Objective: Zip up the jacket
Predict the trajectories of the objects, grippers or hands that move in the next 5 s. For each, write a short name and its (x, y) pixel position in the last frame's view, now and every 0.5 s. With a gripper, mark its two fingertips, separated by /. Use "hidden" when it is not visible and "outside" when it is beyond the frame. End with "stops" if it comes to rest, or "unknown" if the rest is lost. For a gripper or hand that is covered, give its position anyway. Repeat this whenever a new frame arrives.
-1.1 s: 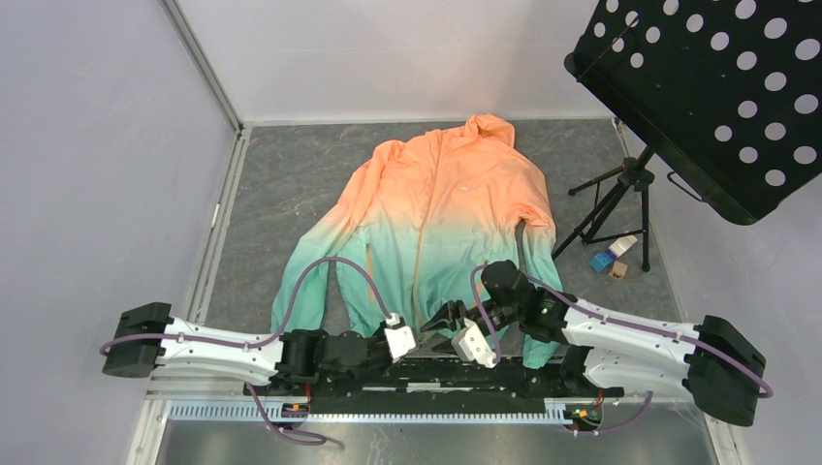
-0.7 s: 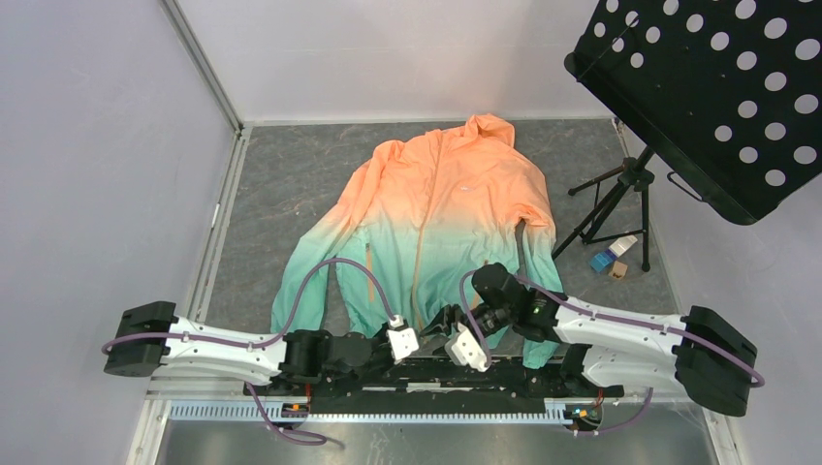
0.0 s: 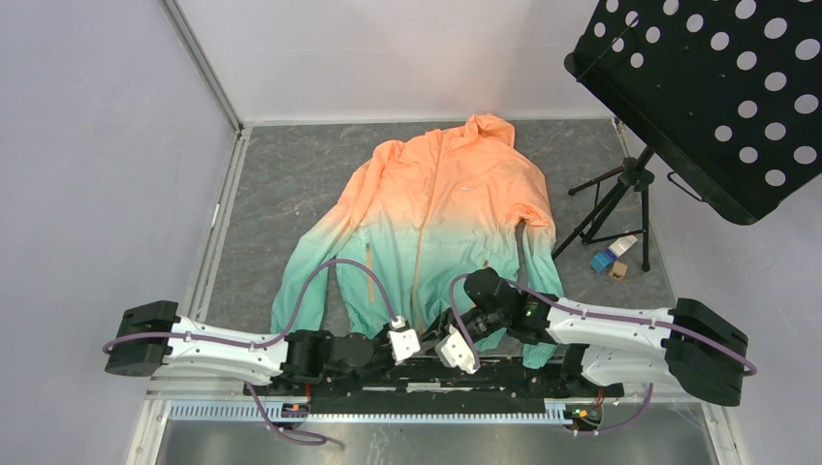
robot's right gripper: (425, 354)/(417, 343) (424, 353)/(417, 344) (422, 350)/(418, 344) (419, 348)/(416, 343) (420, 348)/(418, 345) (420, 349)/(418, 346) (421, 342)/(421, 342) (416, 328)/(416, 328) (421, 306)/(421, 306) (425, 246)/(425, 246) (440, 171)/(440, 171)

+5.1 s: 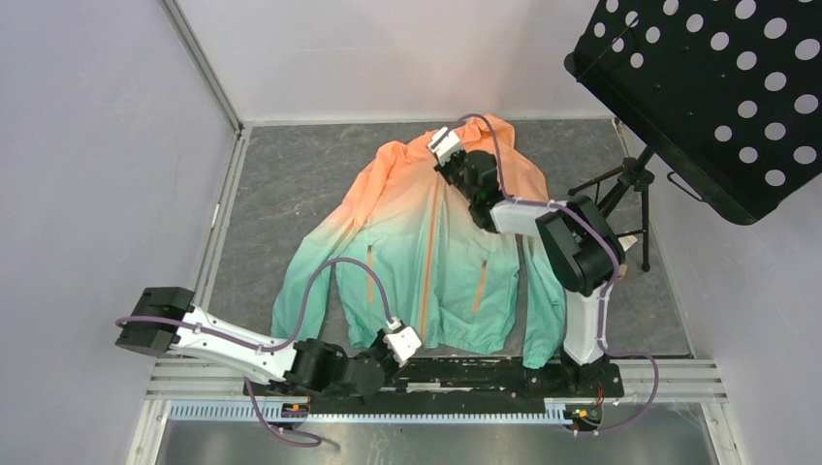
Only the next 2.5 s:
robot's left gripper: (417, 346)/(417, 346) (418, 359)/(418, 359) (420, 366)/(420, 366) (431, 323)/(439, 332) (432, 295)/(449, 330) (361, 163)/(396, 205)
robot's right gripper: (444, 151)/(444, 151) (456, 106)/(456, 106) (478, 85)/(479, 84) (452, 126)/(486, 113) (484, 189)/(518, 167) (569, 172)/(622, 147)

